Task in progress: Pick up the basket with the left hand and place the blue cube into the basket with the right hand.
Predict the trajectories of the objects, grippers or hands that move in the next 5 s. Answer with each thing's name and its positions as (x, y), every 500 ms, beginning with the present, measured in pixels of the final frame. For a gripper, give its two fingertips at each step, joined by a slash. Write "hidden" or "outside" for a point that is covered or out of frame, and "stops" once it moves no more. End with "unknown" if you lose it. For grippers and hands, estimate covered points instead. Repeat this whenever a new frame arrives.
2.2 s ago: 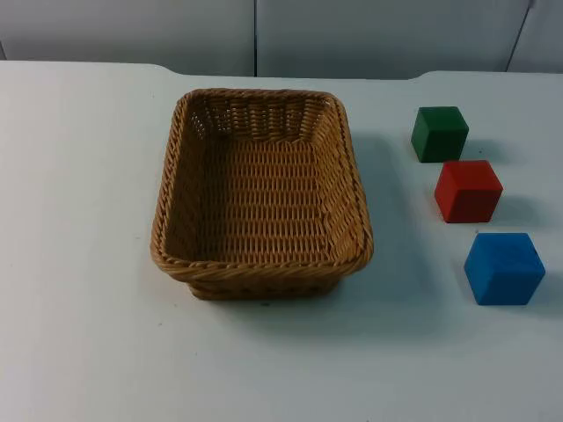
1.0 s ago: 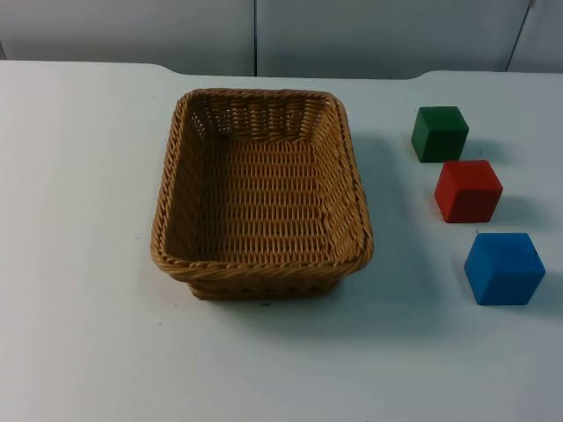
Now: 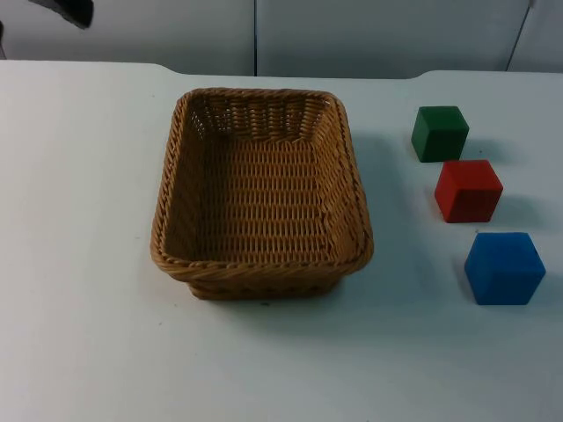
brown wicker basket: (262, 193) (262, 193) (262, 193) (262, 193) (261, 193) (257, 203) (223, 182) (181, 154) (142, 142) (128, 164) (132, 178)
left gripper: (0, 37)/(87, 25) (88, 118)/(166, 105) (123, 171)/(194, 156) (157, 189)/(218, 179) (168, 191)/(198, 190) (170, 190)/(194, 193) (124, 165)/(153, 168) (66, 134)/(101, 137) (17, 105)/(45, 107) (0, 129)/(25, 130) (0, 150)/(30, 151)

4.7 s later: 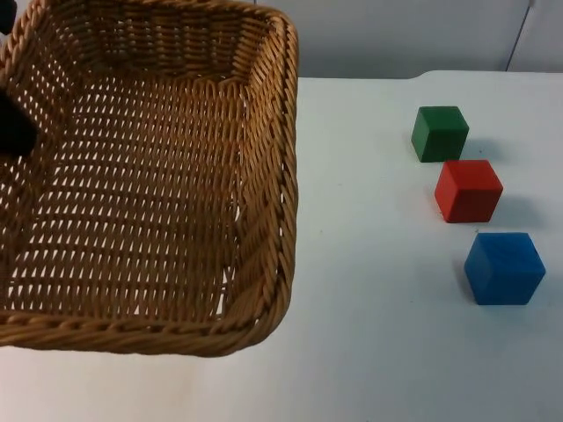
blue cube: (504, 268) (504, 268) (504, 268) (504, 268) (502, 269) (499, 271) (497, 272) (411, 149) (325, 26) (232, 92) (170, 167)
left gripper: (0, 151)/(27, 152) (0, 149)/(32, 149) (0, 147)/(33, 148) (0, 149)/(33, 149) (0, 150)/(33, 151) (0, 152)/(32, 153) (0, 153)/(31, 155) (0, 155)/(33, 157) (0, 158)/(35, 160) stops
right gripper: outside outside outside (489, 186)/(561, 183) (480, 214)/(552, 212) (471, 242)/(541, 241) (462, 271)/(530, 271) outside outside outside (152, 197)/(180, 137)

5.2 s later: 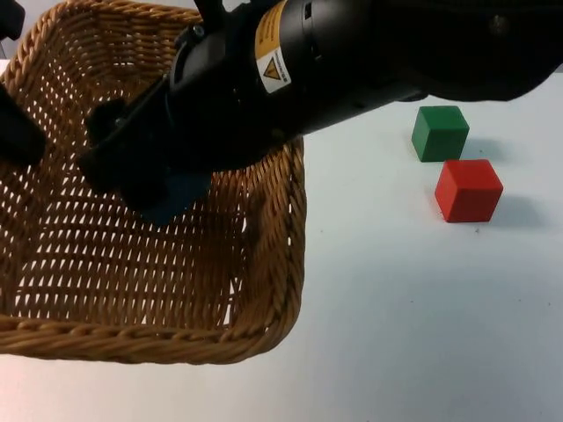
brown wicker basket: (137, 183) (135, 178) (140, 184) (162, 200) (171, 212) (167, 218) (163, 222) stops
blue cube: (164, 173) (142, 161) (148, 173) (171, 191) (180, 204) (176, 211) (174, 214) stops
left gripper: (0, 159)/(37, 161) (0, 154)/(36, 156) (13, 167)/(50, 168) (53, 192)/(85, 191) (74, 207)/(103, 205) (74, 215)/(102, 213) (66, 216)/(104, 213) (55, 219)/(106, 211) outside outside outside

